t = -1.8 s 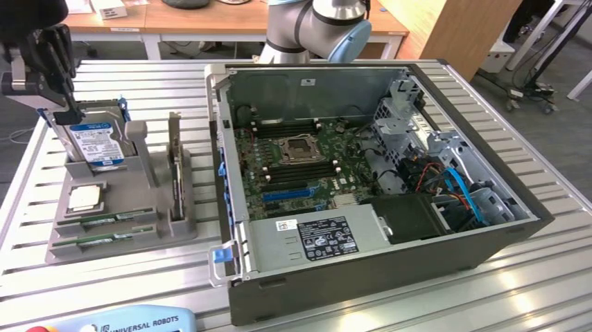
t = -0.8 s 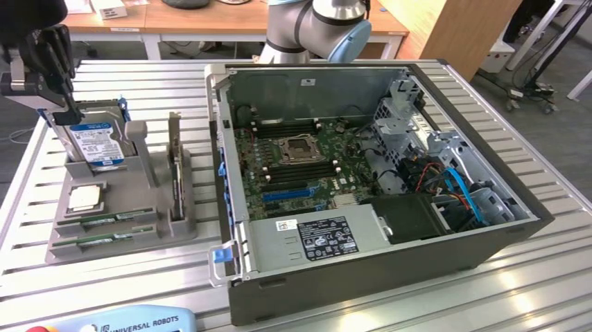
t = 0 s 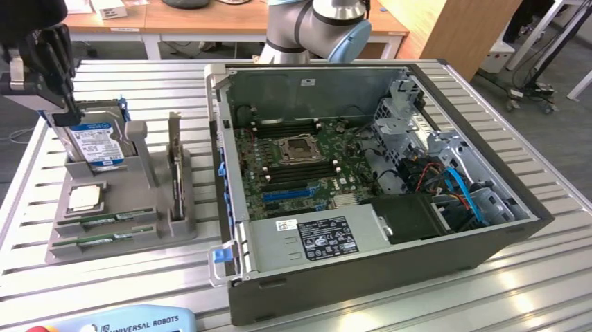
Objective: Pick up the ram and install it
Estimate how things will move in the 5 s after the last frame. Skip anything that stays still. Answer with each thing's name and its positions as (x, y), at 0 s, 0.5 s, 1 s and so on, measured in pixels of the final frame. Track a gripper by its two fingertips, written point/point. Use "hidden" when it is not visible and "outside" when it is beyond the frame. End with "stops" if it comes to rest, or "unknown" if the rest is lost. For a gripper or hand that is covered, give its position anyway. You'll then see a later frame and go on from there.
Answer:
gripper: (71, 119)/(70, 122) (72, 115)/(69, 126) (73, 115)/(69, 129) (76, 120)/(72, 135) (79, 126)/(75, 140) (82, 131)/(78, 145) (84, 136)/(80, 150) (87, 141)/(83, 155) (89, 146)/(86, 160) (91, 150)/(88, 165) (94, 155)/(90, 169)

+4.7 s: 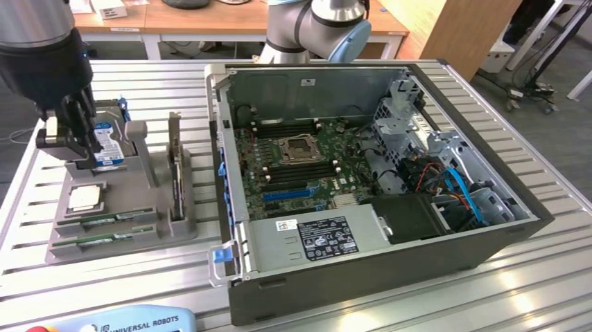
gripper: (92, 152)/(89, 166) (94, 157)/(91, 171) (97, 161)/(94, 175) (99, 165)/(96, 179) (99, 166)/(96, 180) (99, 168)/(96, 182) (98, 173)/(95, 187) (97, 178)/(94, 193) (95, 184)/(92, 200) stops

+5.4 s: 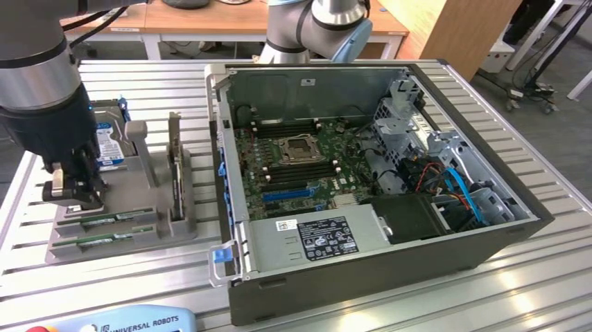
gripper: (96, 191)/(93, 207) (98, 195)/(95, 210) (98, 196)/(96, 211) (101, 203)/(98, 219) (101, 206)/(98, 222) (101, 207)/(98, 222) (103, 210)/(100, 226) (105, 214)/(102, 229) (106, 217)/(104, 233) stops

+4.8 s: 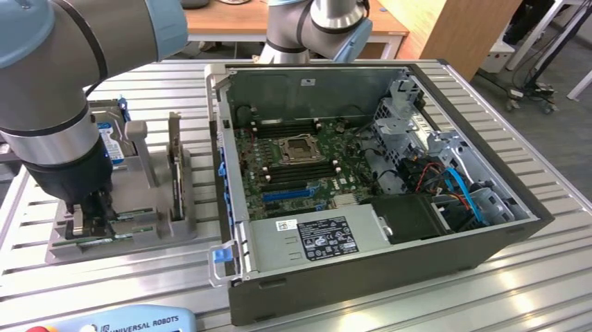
gripper: (108, 221)/(106, 236) (108, 222)/(106, 238) (108, 224)/(106, 240) (109, 226)/(107, 242) (110, 226)/(108, 242) (115, 226)/(113, 241) (119, 225)/(117, 241) stops

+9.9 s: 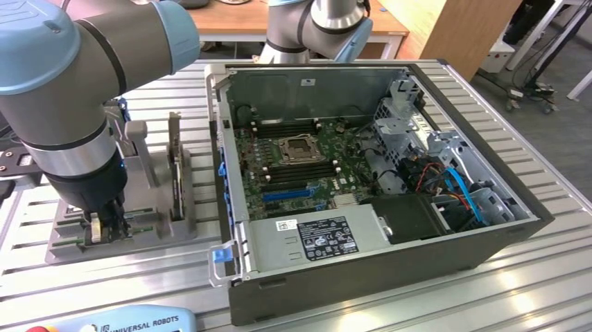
green RAM stick: (104, 240) (104, 240) (104, 240) (104, 240) (104, 240) (103, 239) (103, 238) (103, 237) (101, 235) (99, 232) (97, 229)
gripper: (120, 232)/(119, 237) (120, 232)/(119, 237) (119, 234)/(119, 235) (119, 234)/(119, 235) (119, 234)/(119, 235) (119, 234)/(119, 235) (118, 233)/(118, 234) (117, 231)/(117, 232) (116, 228)/(115, 229) (114, 226)/(114, 227) (112, 223)/(112, 224)

